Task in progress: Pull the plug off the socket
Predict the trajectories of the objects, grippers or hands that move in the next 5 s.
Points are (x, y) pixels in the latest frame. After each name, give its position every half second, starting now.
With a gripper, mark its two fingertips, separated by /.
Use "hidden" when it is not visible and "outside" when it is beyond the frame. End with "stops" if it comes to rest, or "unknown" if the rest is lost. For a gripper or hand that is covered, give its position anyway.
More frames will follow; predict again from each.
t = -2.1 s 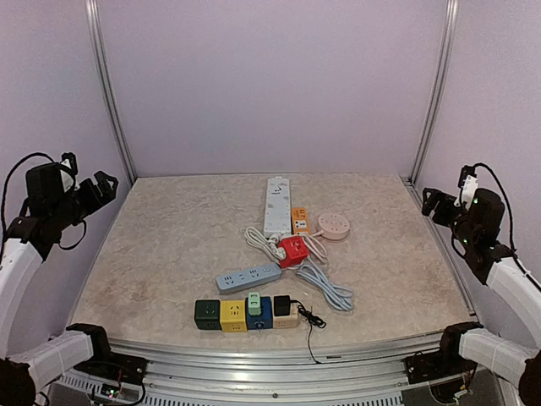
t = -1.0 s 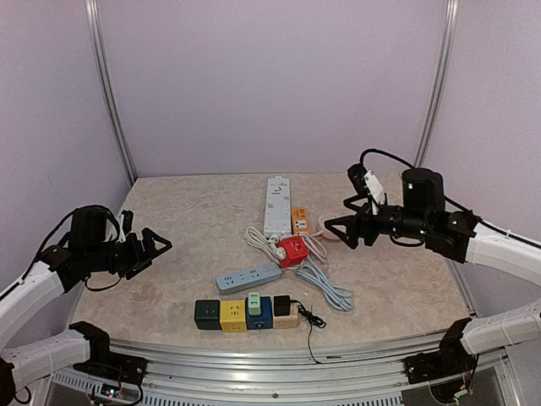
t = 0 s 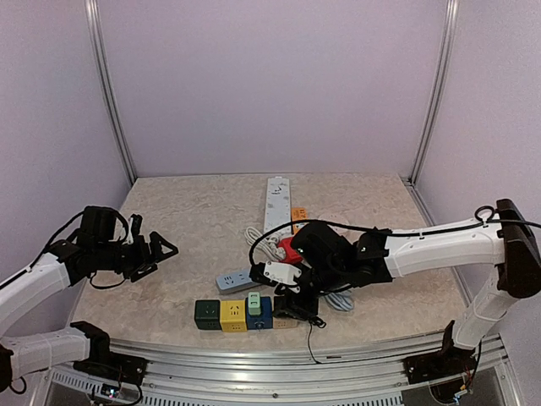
black power adapter: (282, 305) (283, 307) (283, 297) (279, 290) (275, 289) (273, 289) stops
multicoloured cube socket strip: (246, 314) (247, 309) (251, 292) (250, 280) (246, 280) (245, 279) (245, 278) stops
mint green plug: (254, 303) (255, 300) (260, 283) (258, 271) (253, 271) (252, 271) stops
light blue power strip: (249, 277) (248, 275) (246, 262) (245, 255) stops
robot's left gripper: (156, 266)/(177, 250) (155, 264)/(176, 249) (170, 262)/(189, 247) (194, 265)/(212, 250) (208, 274)/(224, 260) (214, 278)/(227, 267) (222, 276)/(232, 267) (224, 272)/(233, 265) stops
robot's right gripper: (273, 316)/(276, 295) (275, 313)/(277, 304) (277, 295)/(282, 288) (270, 287)/(277, 280) (265, 286)/(272, 280) (264, 286)/(271, 280) (261, 285)/(268, 279) stops

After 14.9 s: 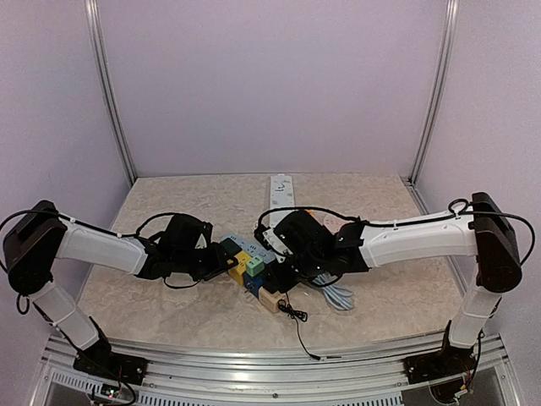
black power adapter: (272, 282) (273, 281) (273, 281) (273, 281) (274, 281) (274, 281) (272, 279) (258, 275) (289, 240) (341, 204) (397, 214)
robot's left gripper: (227, 268)/(237, 263) (227, 267)/(237, 262) (228, 268)/(238, 263) (228, 268)/(238, 263) (228, 268)/(237, 263) (228, 268)/(238, 263) (229, 268)/(238, 263) (229, 268)/(238, 263) (205, 261)/(229, 253) (165, 204)/(189, 193) (138, 199)/(162, 190)
robot's right gripper: (263, 280)/(270, 276) (264, 279)/(271, 275) (262, 281)/(269, 275) (260, 283)/(267, 276) (262, 282)/(269, 276) (265, 279)/(272, 275) (263, 278)/(270, 273) (246, 270)/(253, 264) (264, 249)/(271, 245) (334, 196)/(343, 194) (408, 210)/(417, 209)

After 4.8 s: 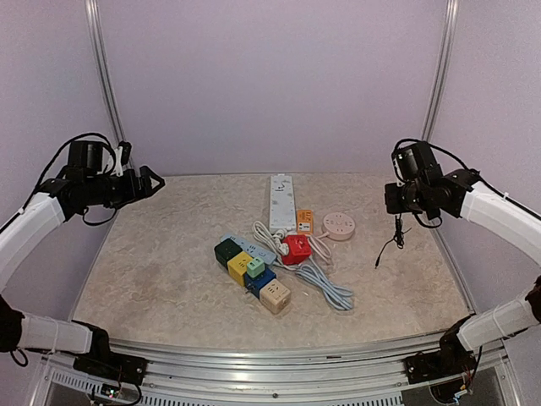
black power adapter: (392, 202) (406, 238) (407, 246) (408, 253) stops
robot's left gripper: (140, 192)/(164, 183) (138, 205)/(162, 198) (137, 204)/(161, 197) (137, 206)/(162, 199) (150, 217)/(174, 208) (179, 251)/(200, 236) (187, 257)/(207, 241) (187, 259)/(207, 244) (187, 261)/(207, 245) (192, 264)/(213, 249) (207, 273)/(226, 260)
robot's right gripper: (390, 198)/(399, 197) (410, 238)/(418, 236) (406, 250)/(416, 247) (396, 247)/(419, 243) (385, 208)/(413, 208) (314, 212)/(339, 203) (242, 256)/(269, 238) (240, 268)/(262, 251) (242, 270)/(259, 257) (244, 271)/(256, 263) (242, 272)/(254, 264)

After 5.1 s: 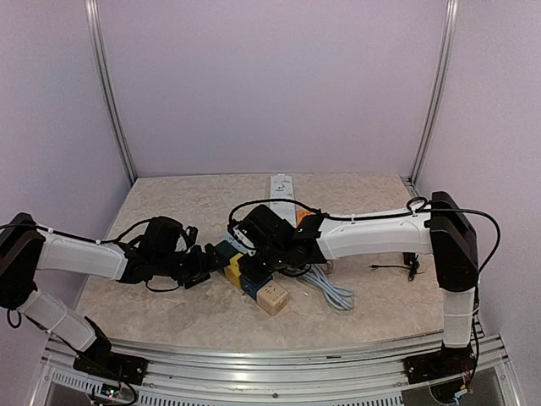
robot's left gripper: (209, 275)/(229, 262) (217, 273)/(233, 262) (222, 274)/(235, 265) (223, 274)/(235, 266) stops

